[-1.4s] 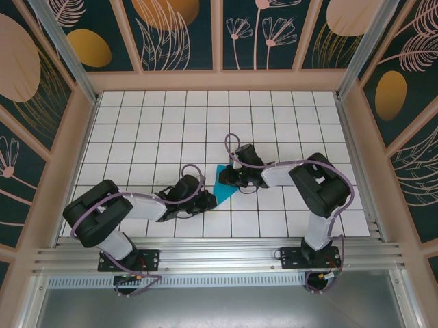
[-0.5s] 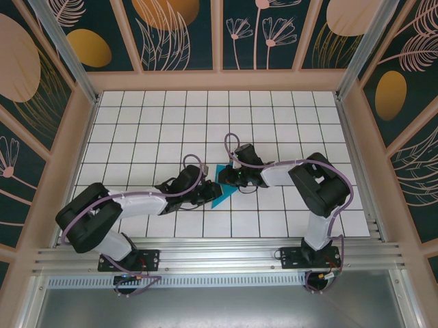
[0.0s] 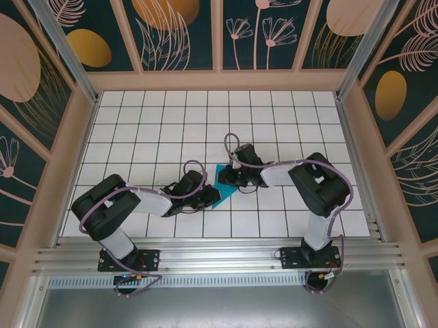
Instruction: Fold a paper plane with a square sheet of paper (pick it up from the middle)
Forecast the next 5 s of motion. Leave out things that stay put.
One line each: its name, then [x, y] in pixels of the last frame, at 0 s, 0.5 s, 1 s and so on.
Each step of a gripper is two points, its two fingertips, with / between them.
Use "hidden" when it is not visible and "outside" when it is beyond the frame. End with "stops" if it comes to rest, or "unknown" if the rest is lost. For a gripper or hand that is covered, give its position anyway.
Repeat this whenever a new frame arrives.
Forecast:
robot's right gripper: [219, 180]/[221, 181] [219, 178]/[221, 179] [216, 189]/[216, 189] [217, 189]/[217, 189] [223, 178]/[224, 178] [226, 170]/[227, 171] [234, 158]/[236, 159] [230, 154]/[232, 155] [221, 179]/[222, 179] stops

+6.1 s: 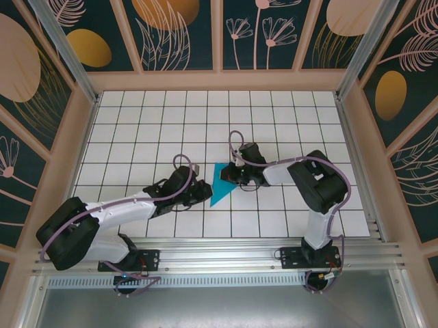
robot's left gripper: [210, 192]/[212, 191] [209, 189]/[210, 189] [218, 188]/[219, 187] [215, 191]/[215, 191] [213, 192]/[214, 192] [213, 192]/[214, 192] [213, 192]/[214, 192] [213, 192]/[214, 192] [212, 190]/[215, 189] [203, 178]/[211, 176] [201, 184]/[209, 182]
robot's right gripper: [221, 177]/[221, 177] [219, 175]/[219, 175] [219, 175]/[220, 175] [219, 175]/[220, 175] [220, 173]/[221, 174] [232, 163]/[233, 164] [225, 166]/[227, 166] [229, 163]/[231, 163] [237, 153]/[242, 155] [236, 177]/[244, 181] [230, 181]/[237, 185]

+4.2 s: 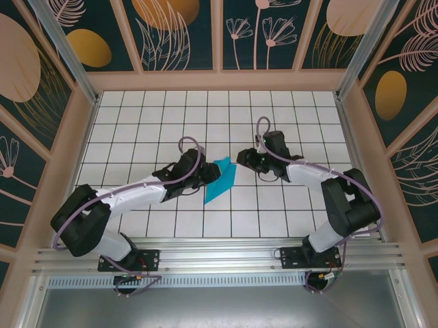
blue folded paper: [220, 178] [220, 178] [220, 178] [219, 178] [218, 178] [216, 176] [215, 173] [232, 165] [227, 174] [223, 175] [222, 175]
robot's left gripper: [212, 174]/[218, 172] [201, 182]/[209, 181] [202, 185]/[208, 184] [203, 186]/[209, 185] [204, 186]/[208, 185] [204, 186]/[209, 185] [204, 186]/[210, 184] [186, 174]/[194, 170] [169, 179]/[178, 173] [170, 180]/[180, 174] [198, 183]/[206, 179]
robot's right gripper: [238, 159]/[244, 162] [233, 177]/[240, 182] [228, 181]/[235, 185] [227, 179]/[233, 184] [223, 175]/[228, 180] [215, 172]/[221, 176] [213, 174]/[214, 175] [232, 153]/[232, 153] [226, 176]/[231, 174] [208, 176]/[224, 174] [229, 179]/[229, 180]

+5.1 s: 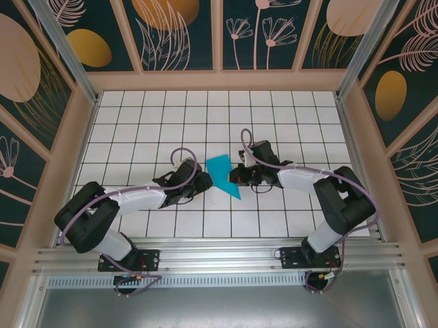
robot's left gripper: [200, 185]/[209, 180] [206, 185]/[214, 181] [211, 182]/[220, 177] [214, 182]/[222, 176] [218, 179]/[226, 174] [224, 174]/[227, 171] [224, 174]/[225, 174] [225, 173]/[226, 172] [225, 172]/[225, 172] [225, 171]/[225, 171] [216, 173]/[225, 169]
robot's right gripper: [229, 179]/[229, 179] [235, 181]/[236, 181] [236, 182]/[236, 182] [236, 182]/[236, 182] [236, 182]/[237, 182] [236, 181]/[237, 182] [242, 174]/[247, 175] [228, 192]/[236, 186] [228, 190]/[233, 184] [232, 184]/[233, 184] [231, 184]/[231, 184]

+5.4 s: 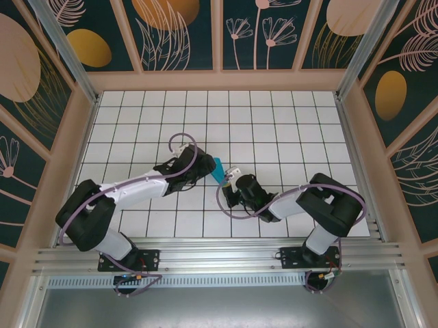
robot's left gripper: [196, 171]/[210, 163] [198, 171]/[210, 164] [209, 172]/[220, 166] [216, 174]/[226, 169] [219, 174]/[229, 169] [219, 173]/[230, 168] [220, 166]/[230, 161] [223, 174]/[234, 170] stops

